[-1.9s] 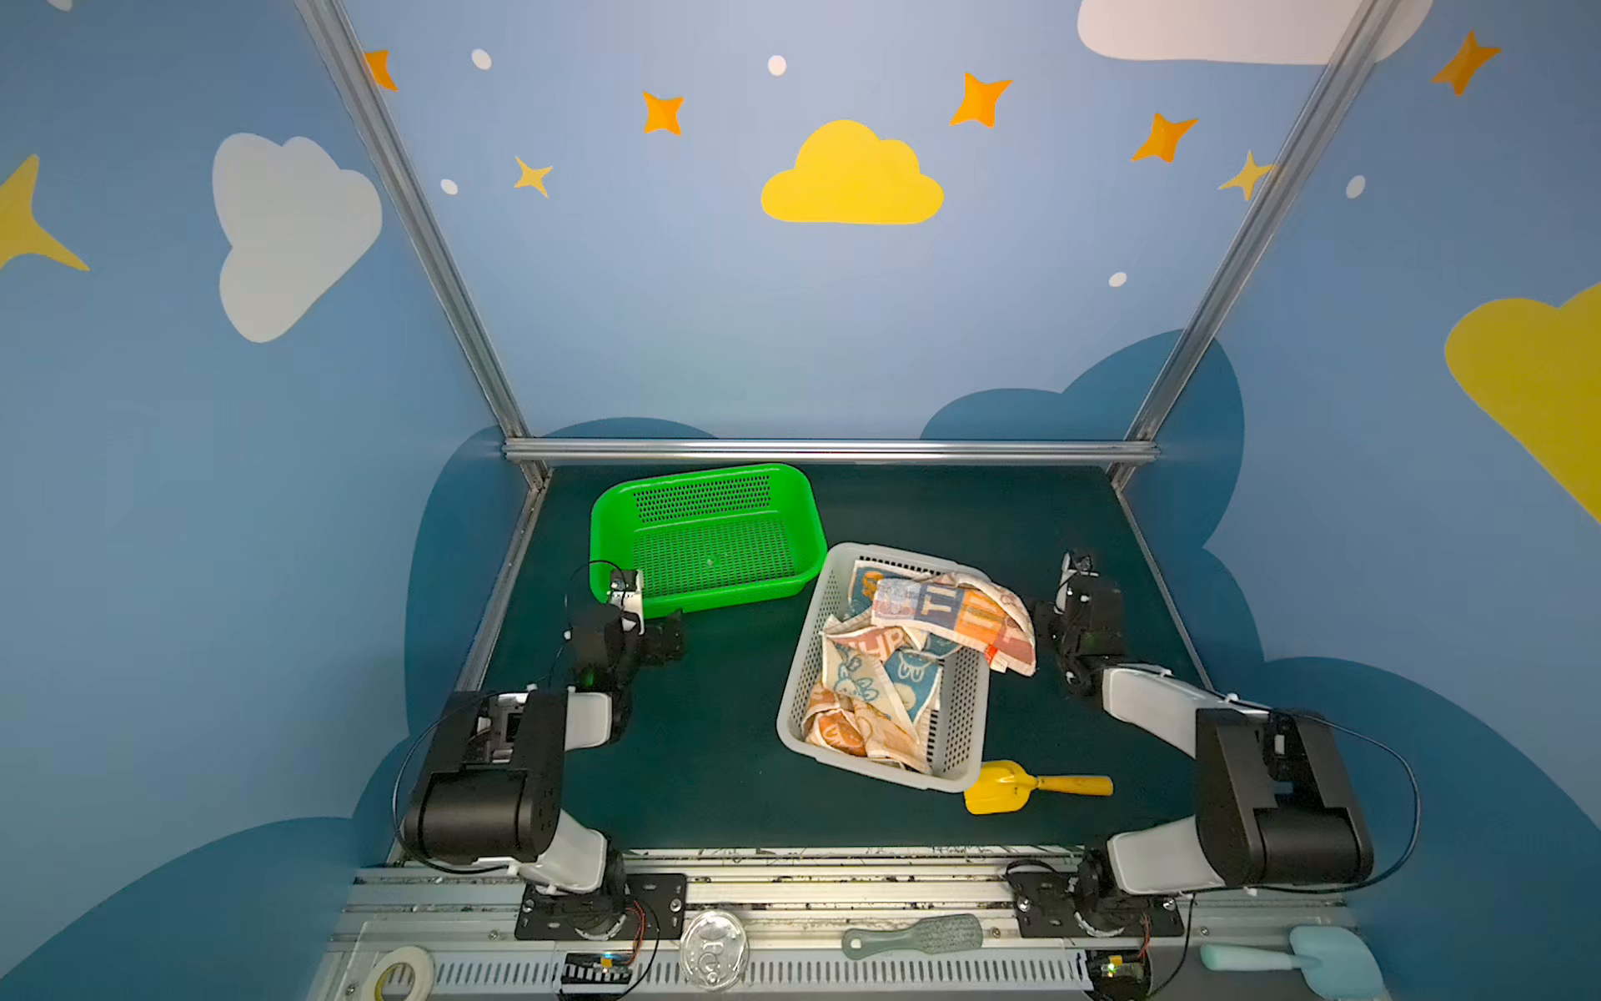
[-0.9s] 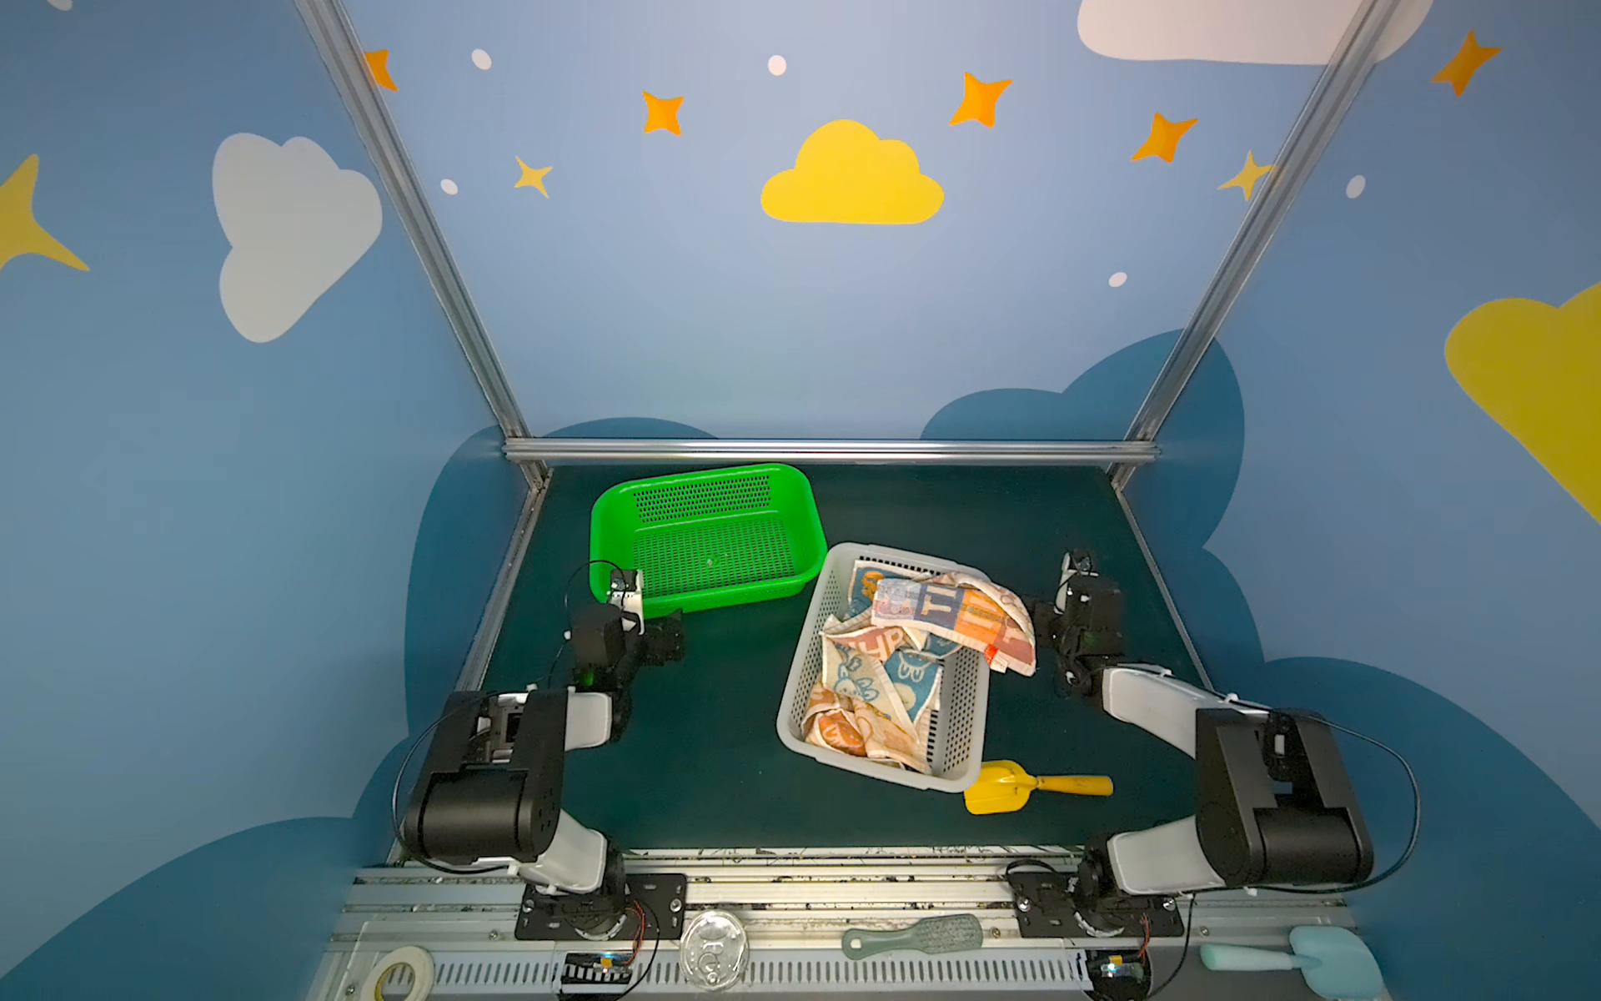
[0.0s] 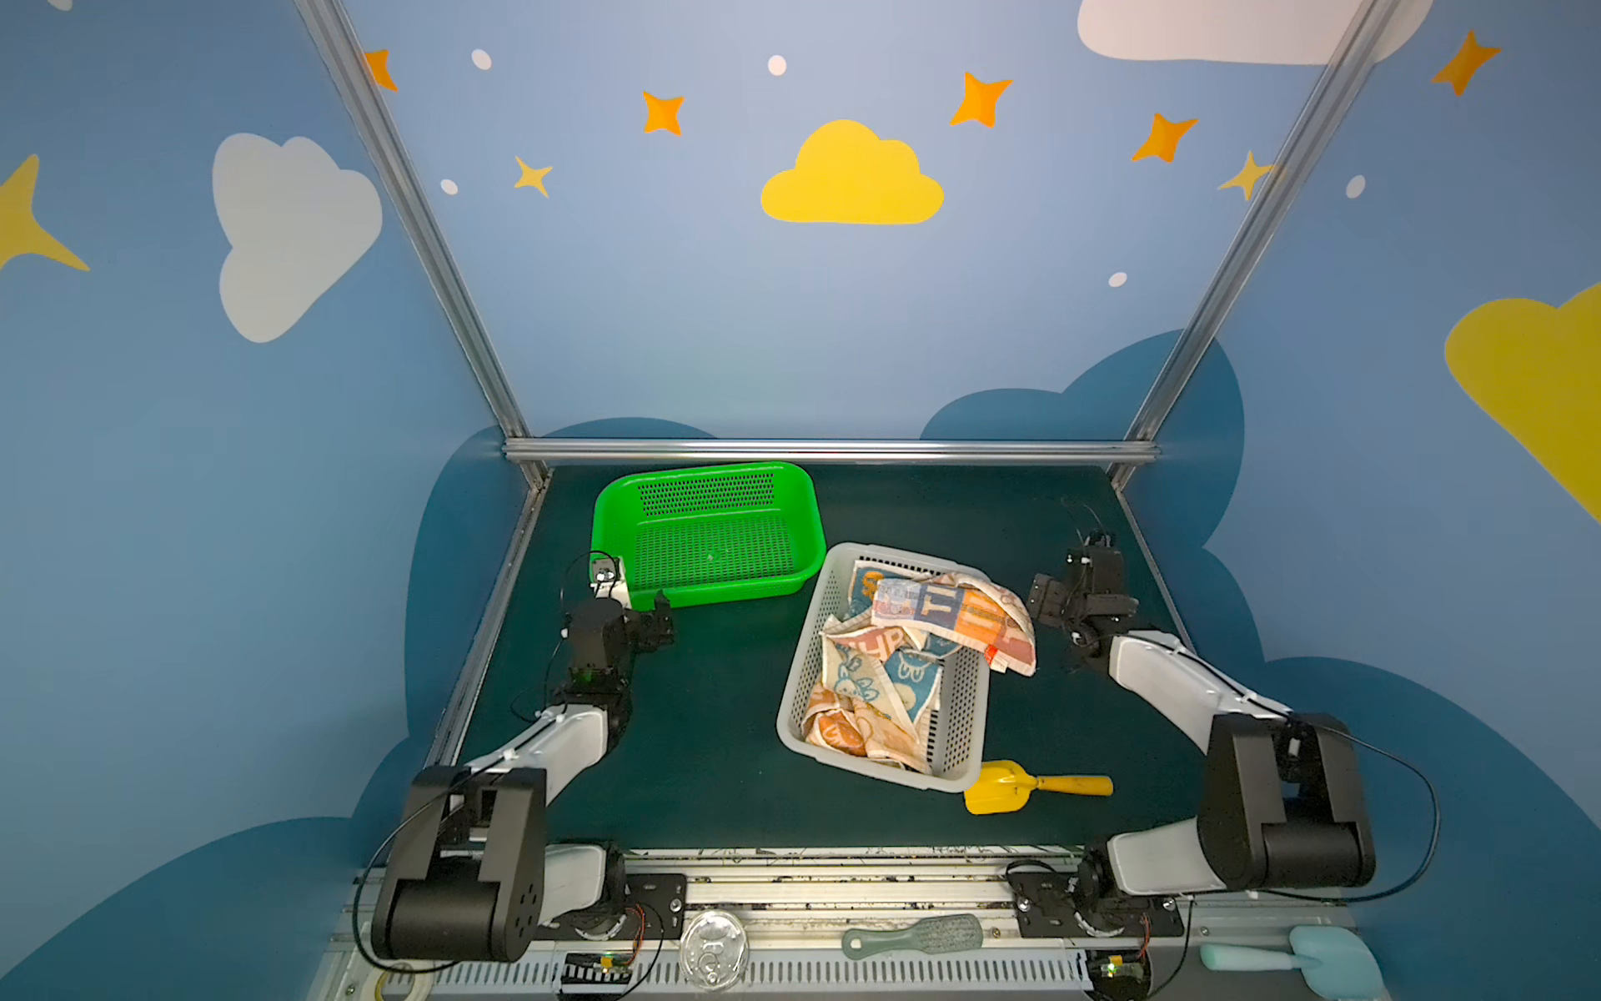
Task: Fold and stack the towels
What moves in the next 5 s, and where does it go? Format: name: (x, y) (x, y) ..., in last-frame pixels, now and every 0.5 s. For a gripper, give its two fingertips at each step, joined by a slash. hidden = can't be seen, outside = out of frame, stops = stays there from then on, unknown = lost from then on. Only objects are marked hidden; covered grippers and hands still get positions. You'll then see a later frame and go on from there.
grey plastic basket: (891, 666) (891, 666) (891, 666) (891, 666) (891, 666) (891, 666) (909, 663) (934, 621) (969, 604) (987, 598) (988, 598)
striped towel with RABBIT lettering: (956, 618) (956, 618) (956, 618) (956, 618) (956, 618) (956, 618) (965, 610) (982, 571) (1003, 554) (1017, 548) (1018, 548)
blue and cream patterned towel: (891, 663) (891, 663) (891, 663) (891, 663) (891, 663) (891, 663) (906, 660) (931, 621) (958, 603) (975, 596) (976, 596)
orange and cream patterned towel: (853, 723) (853, 723) (853, 723) (853, 723) (853, 723) (853, 723) (876, 724) (899, 676) (934, 658) (952, 651) (953, 651)
robot's left gripper: (598, 600)/(660, 594) (616, 588)/(682, 582) (724, 567)/(788, 576) (738, 581)/(801, 589) (769, 585)/(830, 592) (786, 595)/(845, 602) (798, 605)/(855, 611) (798, 605)/(856, 613) (803, 603)/(859, 613) (849, 574)/(904, 584) (888, 578)/(941, 580)
robot's right gripper: (1047, 588)/(1107, 605) (1047, 569)/(1106, 594) (987, 596)/(1042, 614) (905, 612)/(957, 623) (960, 631)/(1021, 642) (964, 658)/(1003, 664) (993, 641)/(1001, 643) (1016, 600)/(1023, 602) (1039, 576)/(1046, 576) (1052, 562)/(1105, 566) (1040, 554)/(1101, 573)

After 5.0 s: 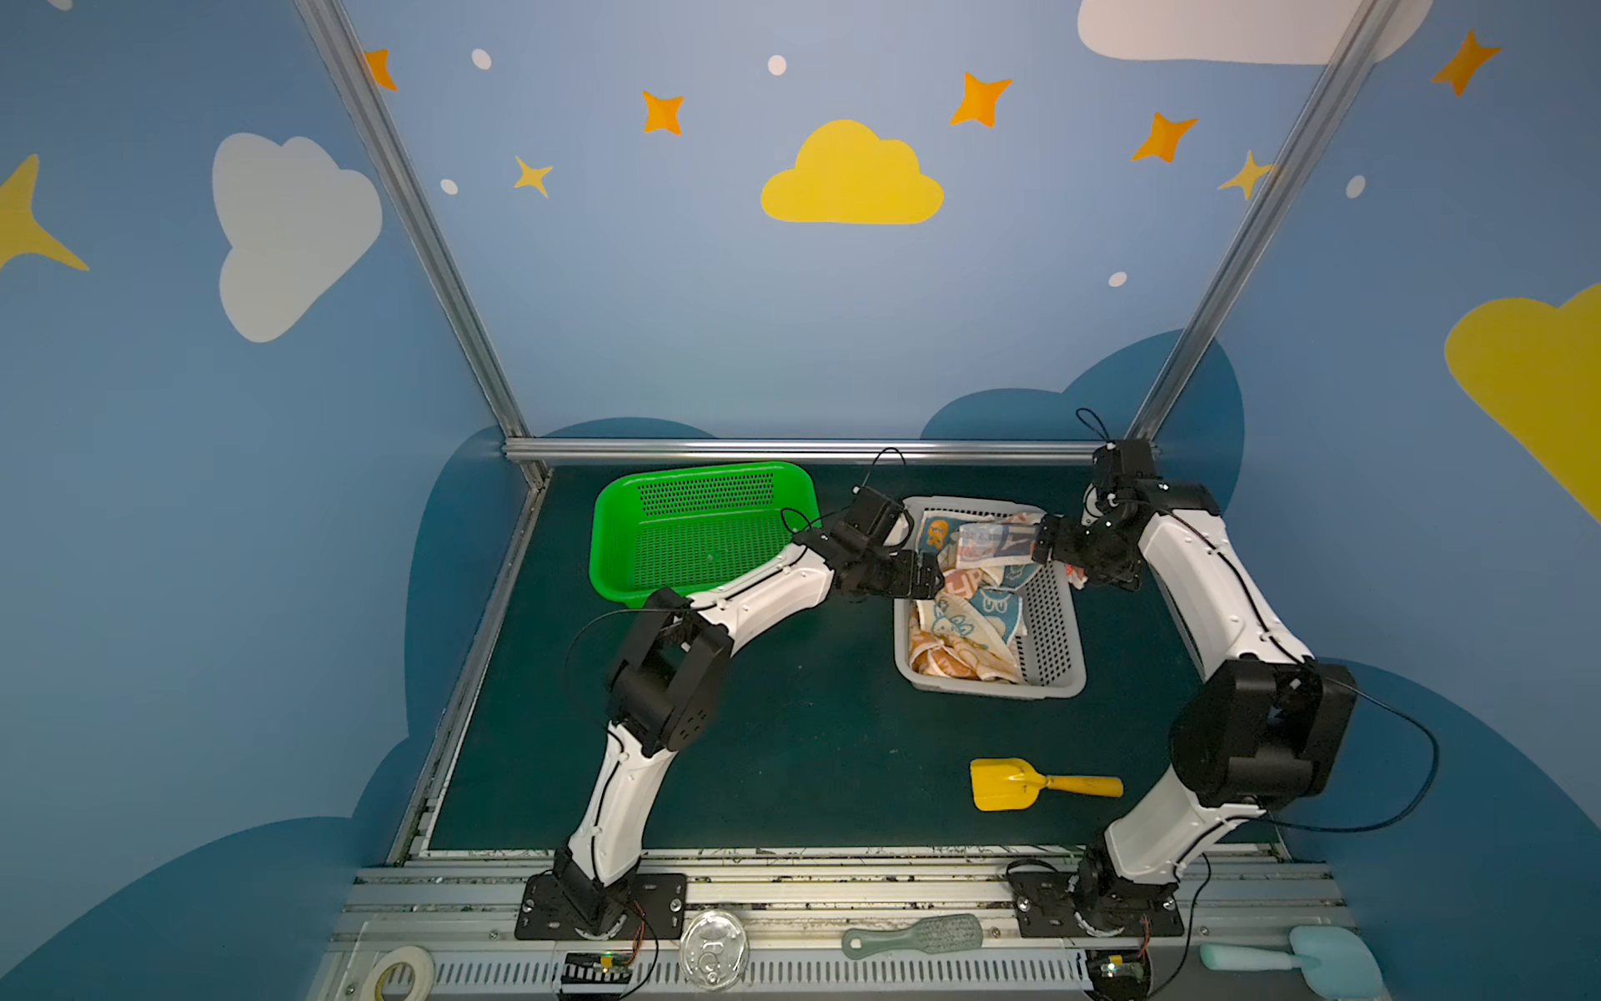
grey plastic basket: (988, 598) (1013, 598) (1038, 598) (1040, 598) (1051, 593) (1093, 582) (1109, 579) stops
striped towel with RABBIT lettering: (1018, 548) (1043, 548) (1068, 548) (1071, 545) (1074, 537) (1108, 531) (1123, 529) stops
blue and cream patterned towel: (976, 596) (999, 597) (1023, 598) (1025, 597) (1032, 592) (1073, 582) (1089, 579) stops
orange and cream patterned towel: (953, 651) (979, 652) (1006, 653) (1004, 652) (1016, 647) (1063, 639) (1079, 635) stops
robot's left gripper: (890, 580)/(942, 582) (939, 590)/(992, 591) (911, 587)/(965, 589) (820, 579)/(876, 580) (816, 593)/(872, 592) (827, 584)/(881, 584) (831, 583)/(886, 583) (816, 574)/(873, 574) (783, 578)/(844, 577) (702, 591)/(763, 577) (676, 600)/(733, 577)
robot's right gripper: (1038, 555)/(1099, 575) (1041, 563)/(1097, 591) (1034, 561)/(1088, 591) (929, 593)/(965, 597) (951, 596)/(958, 595) (1000, 588)/(1007, 588) (1021, 584)/(1028, 583) (997, 582)/(1047, 577) (969, 550)/(1029, 555) (851, 539)/(903, 544) (807, 548)/(843, 552)

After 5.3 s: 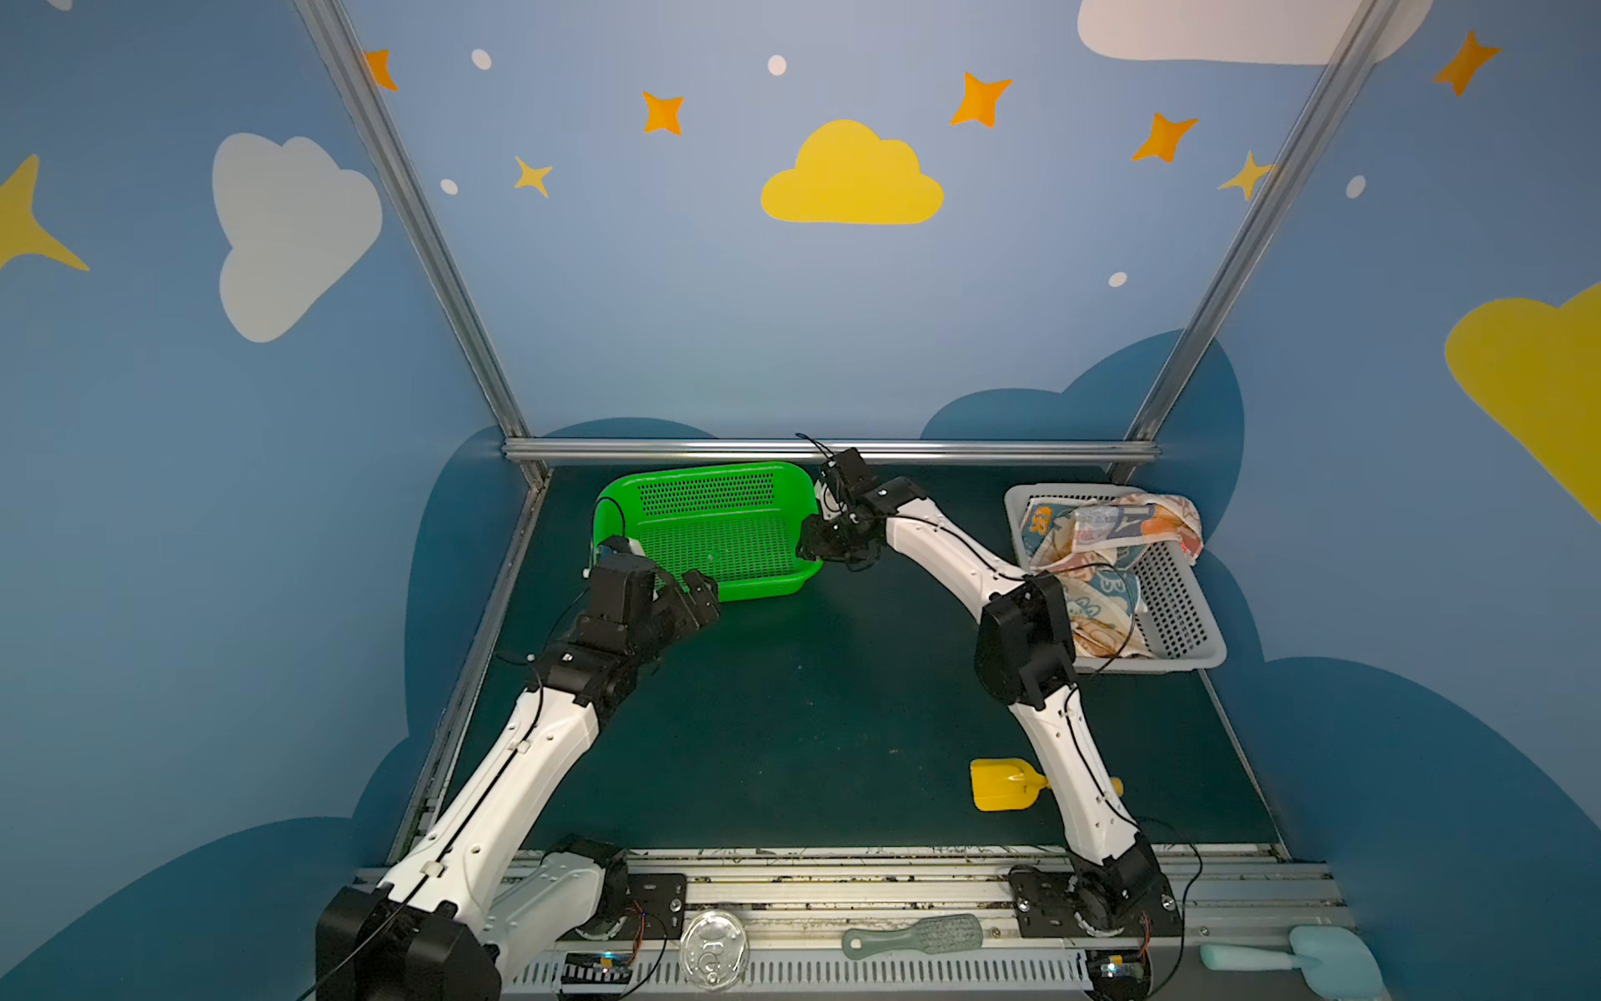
green plastic basket: (708, 533) (681, 539) (652, 543) (643, 536) (635, 529) stops
robot's left gripper: (660, 613)/(712, 584) (644, 620)/(696, 588) (628, 629)/(677, 593) (626, 629)/(670, 591) (627, 626)/(670, 587) (630, 626)/(673, 588) (684, 611)/(730, 579) (797, 560)/(851, 544) (875, 536)/(926, 527) (884, 537)/(934, 529) (877, 552)/(926, 545)
robot's right gripper: (795, 551)/(821, 554) (775, 554)/(786, 556) (743, 553)/(749, 556) (730, 545)/(736, 548) (716, 539)/(743, 552) (720, 532)/(768, 549) (829, 490)/(888, 500) (1018, 524)/(1078, 536) (1058, 522)/(1112, 536) (1079, 532)/(1110, 539) (1093, 537)/(1094, 537)

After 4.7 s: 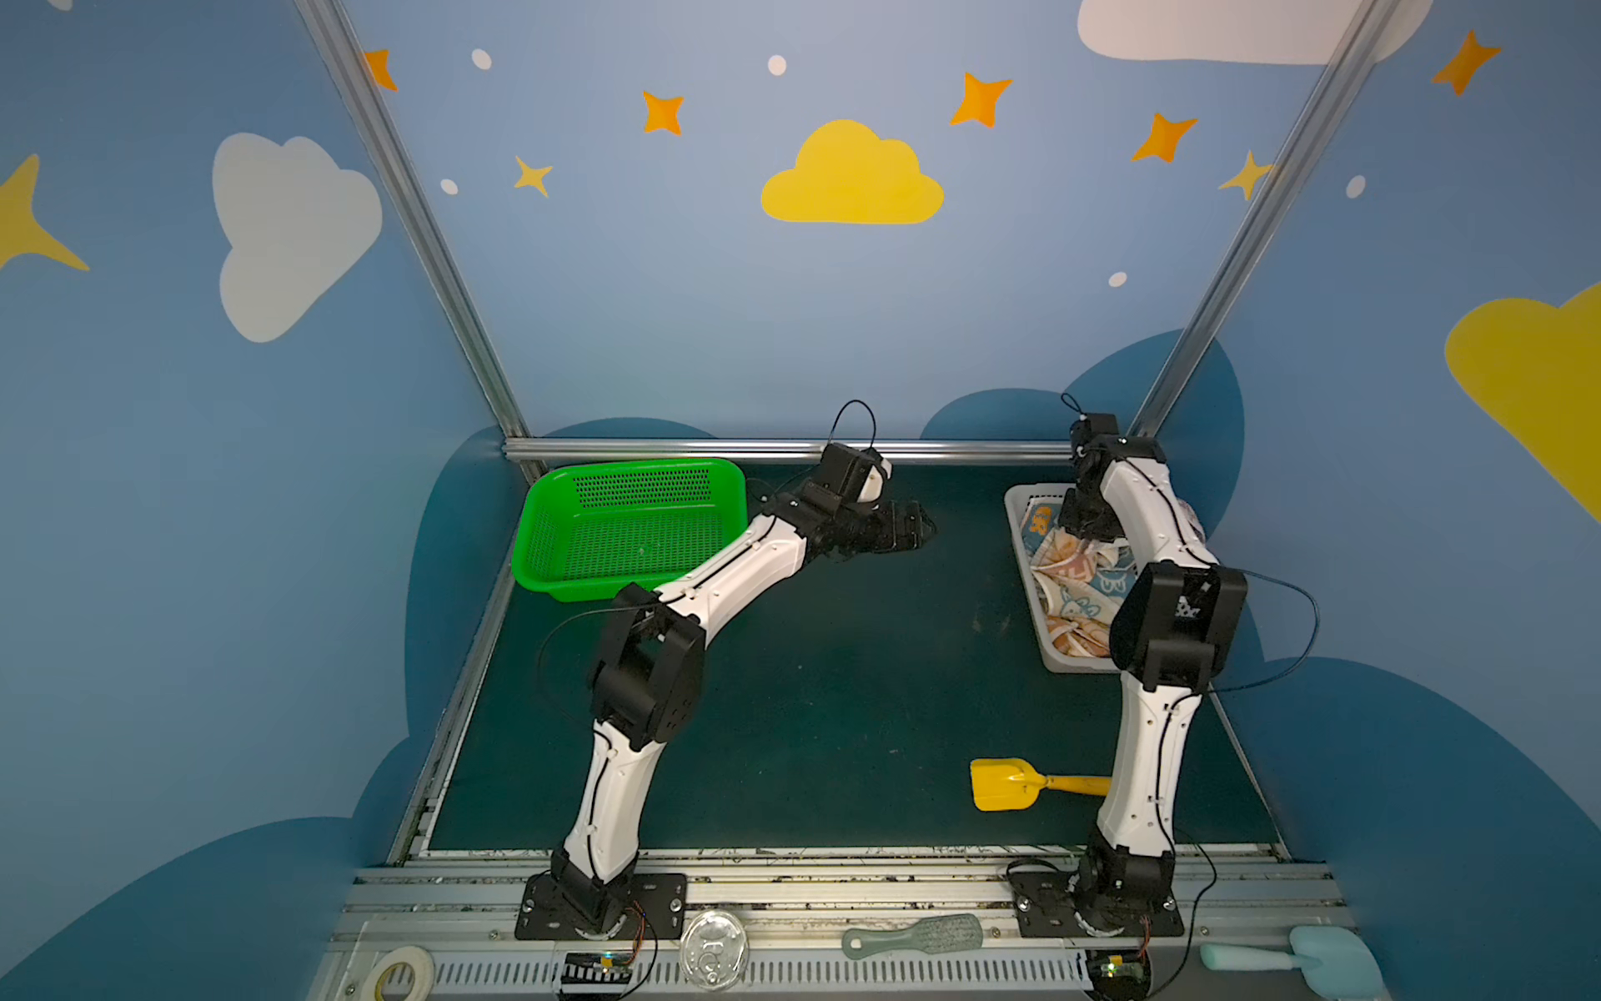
striped towel with RABBIT lettering: (1126, 528) (1112, 534) (1059, 540) (943, 559) (887, 586) (831, 613) (814, 618) (830, 605) (846, 592) (865, 588) (883, 599)
robot's left gripper: (884, 537)/(933, 529) (871, 555)/(921, 549) (846, 570)/(899, 566) (809, 591)/(862, 592) (766, 636)/(819, 627) (747, 638)/(798, 618) (738, 639)/(788, 618) (746, 637)/(795, 616) (756, 626)/(805, 606) (750, 630)/(800, 610) (786, 630)/(835, 611)
robot's right gripper: (1093, 535)/(1103, 538) (1084, 531)/(1085, 531) (1020, 500)/(1021, 500) (882, 513)/(882, 513) (842, 550)/(861, 552) (854, 632)/(891, 635) (852, 626)/(887, 630) (888, 575)/(932, 580) (877, 629)/(920, 637) (909, 639)/(912, 640) (943, 623)/(978, 629)

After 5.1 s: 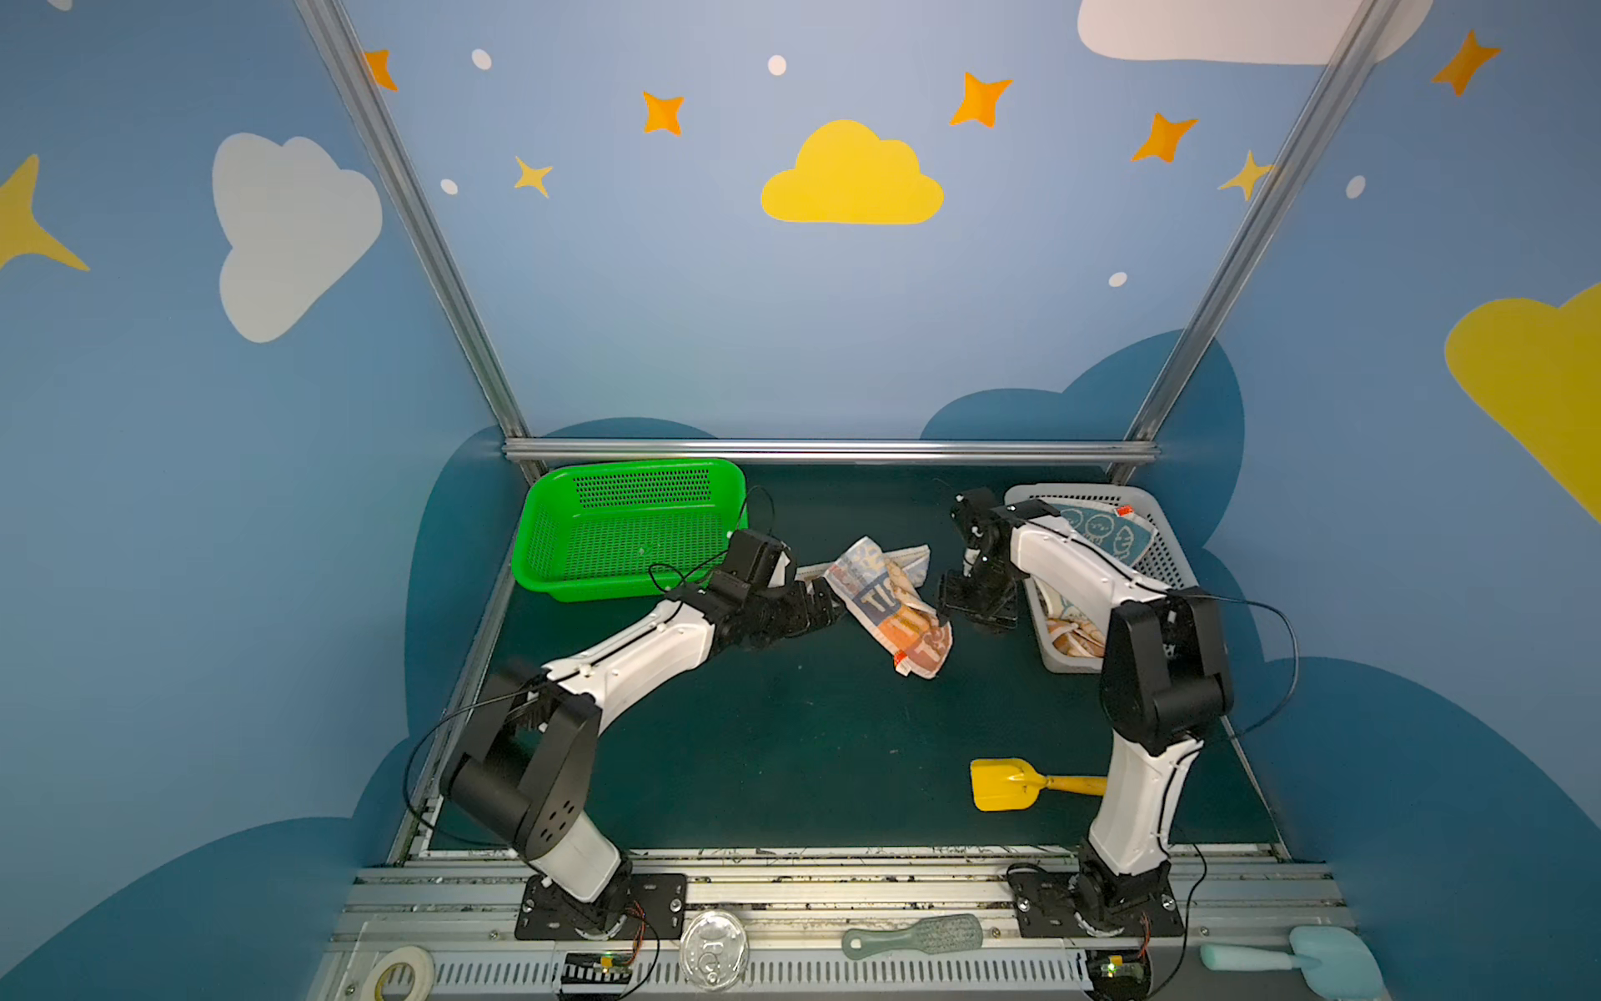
robot's left gripper: (793, 626)/(842, 608) (799, 627)/(848, 608) (793, 641)/(841, 622) (798, 639)/(847, 622) (818, 626)/(855, 616) (829, 618)/(856, 613) (821, 614)/(844, 613) (826, 607)/(847, 608) (827, 610)/(845, 613) (834, 615)/(847, 618) (838, 618)/(839, 618)
robot's right gripper: (941, 623)/(980, 631) (908, 666)/(946, 681) (914, 673)/(936, 684) (937, 674)/(938, 674) (961, 669)/(961, 669) stops

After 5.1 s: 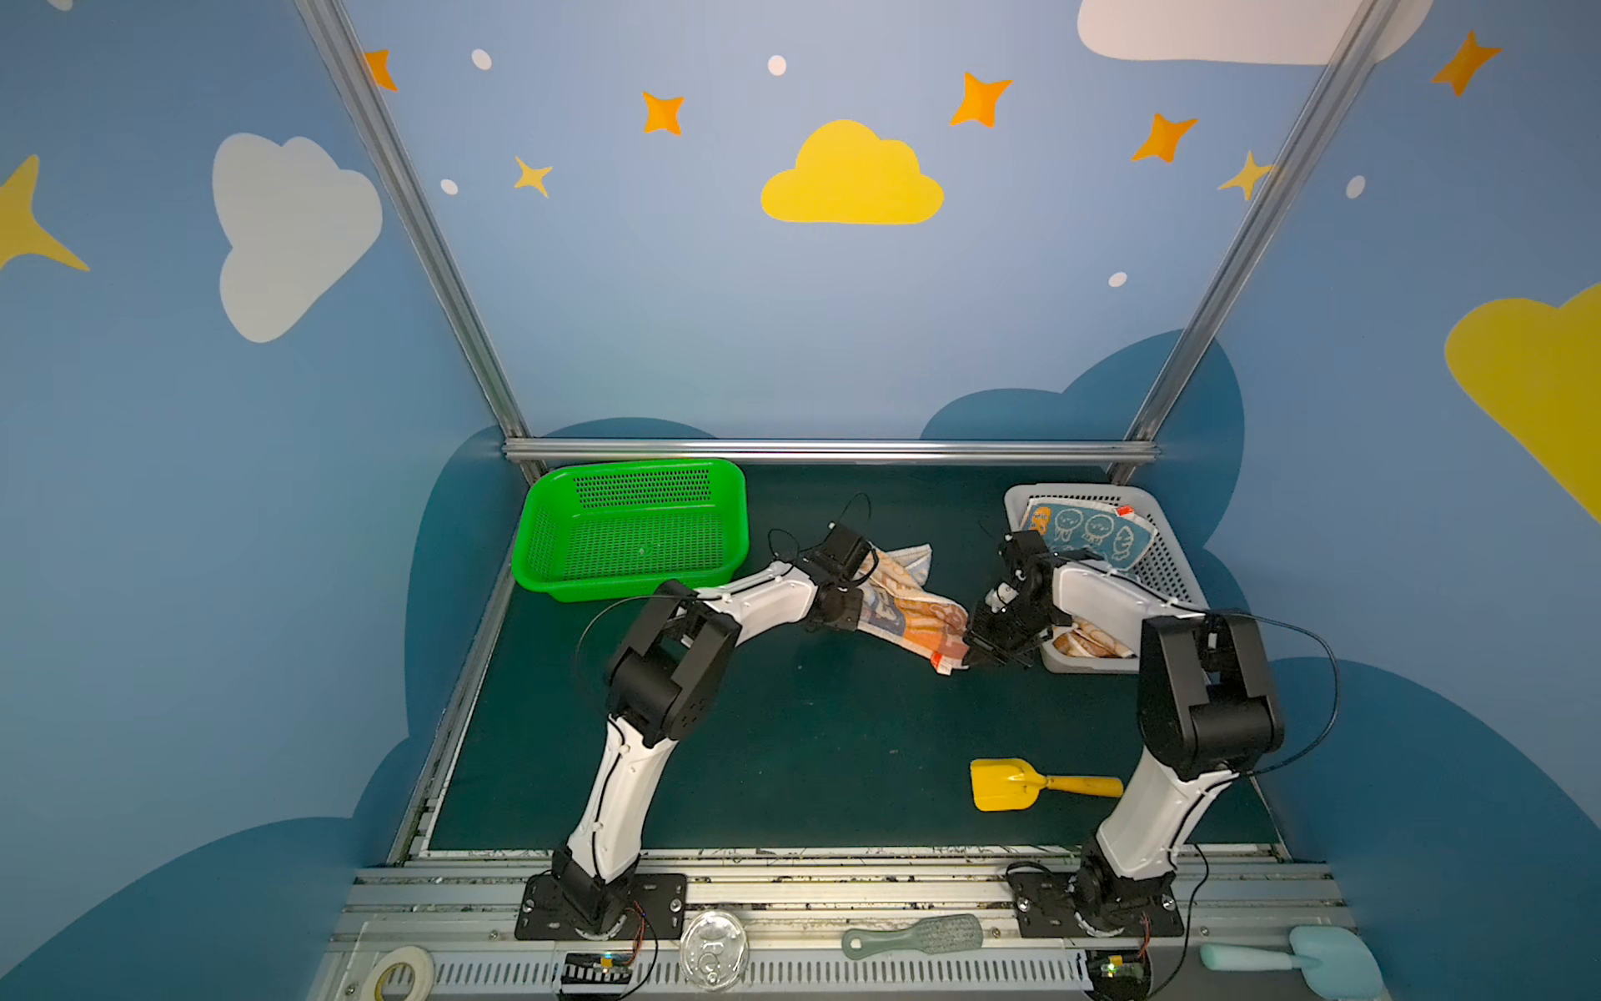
striped towel with RABBIT lettering: (901, 603) (901, 578) (882, 506) (893, 489) (890, 523) (876, 594) (874, 613) (867, 636) (863, 644) (863, 633) (863, 622)
robot's left gripper: (838, 618)/(839, 618) (835, 604)/(836, 604) (799, 423)/(799, 423) (779, 380)/(779, 380) (768, 418)/(768, 418) (776, 426)/(776, 426) (798, 494)/(799, 494) (791, 576)/(791, 576) (780, 663)/(780, 663) (789, 651)/(789, 651) (786, 609)/(786, 609)
robot's right gripper: (965, 662)/(966, 662) (976, 581)/(976, 581) (982, 469)/(983, 469) (994, 406)/(994, 406) (1027, 466)/(1028, 466) (984, 462)/(984, 462) (957, 515)/(957, 516) (952, 613)/(952, 613) (937, 683)/(937, 683) (933, 670)/(933, 671) (938, 628)/(938, 628)

